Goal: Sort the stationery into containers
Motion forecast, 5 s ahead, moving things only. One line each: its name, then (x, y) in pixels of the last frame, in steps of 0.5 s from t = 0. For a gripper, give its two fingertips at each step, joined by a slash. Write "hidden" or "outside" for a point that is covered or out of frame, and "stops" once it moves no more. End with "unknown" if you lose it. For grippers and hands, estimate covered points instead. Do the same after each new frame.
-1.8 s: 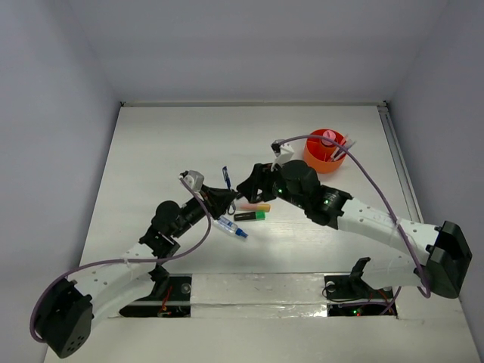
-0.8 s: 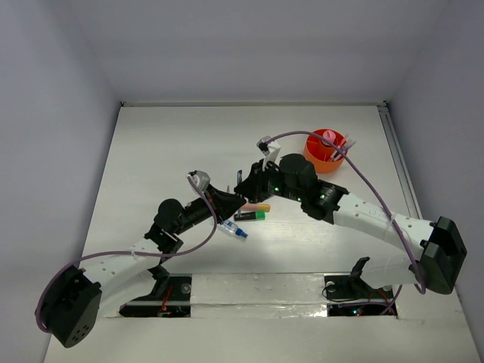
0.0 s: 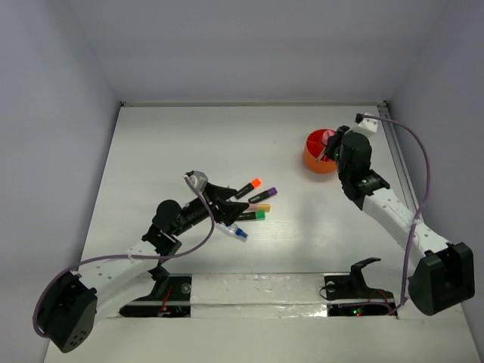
blue pen: (328, 147) (344, 150) hidden hidden (344, 152) (344, 152) (344, 152) (344, 152) (344, 152) (344, 152) hidden
clear glue bottle with blue cap: (230, 228) (230, 228) (230, 228) (230, 228) (230, 228) (230, 228) (230, 227) (231, 223) (241, 202) (250, 182) (291, 157)
robot's left gripper: (237, 190)/(248, 203) (235, 190)/(247, 202) (234, 190)/(246, 200) (231, 188)/(243, 197) (223, 184)/(224, 184) (218, 185)/(219, 185) (217, 185)/(218, 186) (217, 185)/(218, 186) (216, 185)/(218, 185) (211, 182)/(213, 182) (215, 183)/(217, 184)
robot's right gripper: (331, 137)/(333, 137) (354, 136)/(355, 137) (347, 138)/(348, 139) (338, 136)/(351, 143) (282, 171)/(282, 171) (244, 241)/(253, 234) (238, 241)/(247, 233) (239, 238)/(244, 233) (241, 235)/(243, 234) (247, 201)/(249, 200) (295, 173)/(298, 172)

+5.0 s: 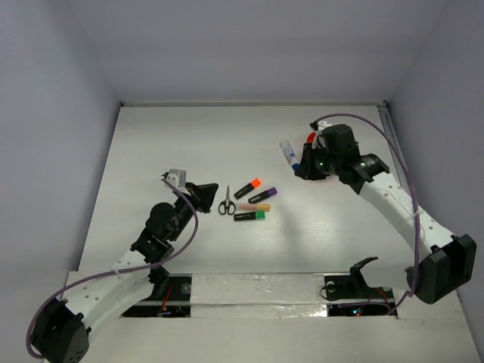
clear glue bottle with blue cap: (291, 157) (316, 152) (320, 157) (321, 155) (323, 156) (323, 150) (322, 149) (322, 151) stops
robot's right gripper: (296, 172)/(298, 172) (320, 164)/(323, 165) (324, 168)/(326, 169) (324, 164)/(327, 165) (326, 168)/(329, 169) (326, 159)/(328, 160) (324, 156)/(327, 157) (323, 156)/(327, 157) (323, 150)/(330, 152) (318, 140)/(318, 140) (309, 140)/(313, 140)

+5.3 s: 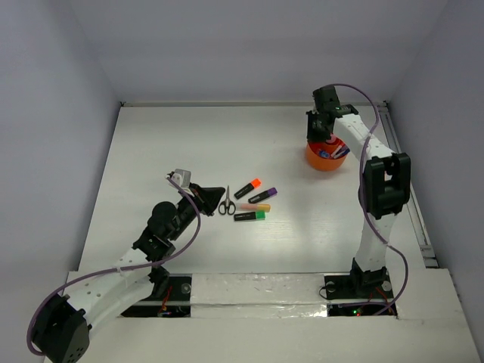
blue pen: (345, 152) hidden hidden hidden hidden (325, 126) stops
clear glue bottle with blue cap: (323, 154) hidden hidden hidden hidden (346, 141) stops
robot's right gripper: (310, 141)/(312, 142) (315, 151)/(316, 151) (319, 152)/(322, 152) (313, 154)/(313, 154) (310, 151)/(310, 151) (252, 178)/(252, 178) (237, 193)/(251, 189) (240, 190)/(255, 188) (236, 181)/(250, 179) (237, 177)/(247, 175) (238, 174)/(243, 174)

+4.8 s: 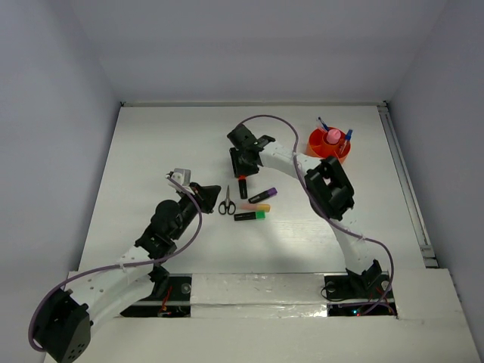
black highlighter with orange cap: (243, 185) (240, 182) (262, 146) hidden hidden hidden hidden hidden (319, 148) stops
robot's right gripper: (238, 176)/(246, 175) (237, 172)/(242, 171) (260, 129)/(266, 129) (331, 119)/(338, 121) (335, 122)/(342, 124) (330, 130)/(337, 131) (329, 133)/(335, 135) (326, 130)/(326, 130) (275, 175)/(282, 176) (259, 196)/(270, 199) (252, 176)/(262, 177)

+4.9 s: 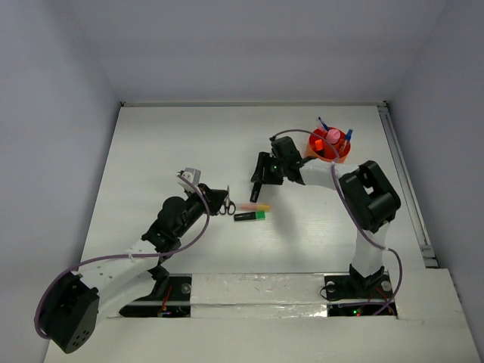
black highlighter with purple cap: (257, 188) (256, 188) (256, 188) (256, 188) (256, 188) (257, 185) (286, 150) hidden hidden hidden hidden
robot's right gripper: (253, 180)/(263, 182) (253, 176)/(264, 175) (251, 182)/(262, 181) (248, 179)/(257, 178) (249, 179)/(258, 177) (252, 175)/(257, 173) (271, 133)/(277, 133) (328, 122)/(334, 123) (330, 126)/(336, 128) (330, 129)/(337, 130) (326, 127)/(339, 131)

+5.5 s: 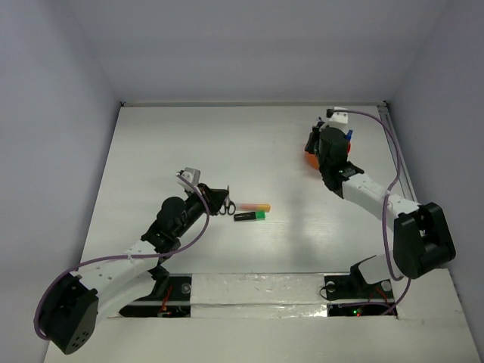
pastel peach highlighter: (254, 207) (254, 207) (254, 207) (251, 200) (246, 195) (248, 194) (248, 189) (279, 156) (319, 145) hidden hidden
robot's right gripper: (310, 133)/(310, 133) (257, 205)/(261, 204) (253, 214)/(266, 213) (248, 201)/(262, 201) (240, 187)/(253, 186) (244, 186)/(251, 184) (244, 182)/(249, 181) (255, 146)/(260, 146) (327, 124)/(332, 126) (347, 126)/(352, 128) (346, 125)/(351, 127)

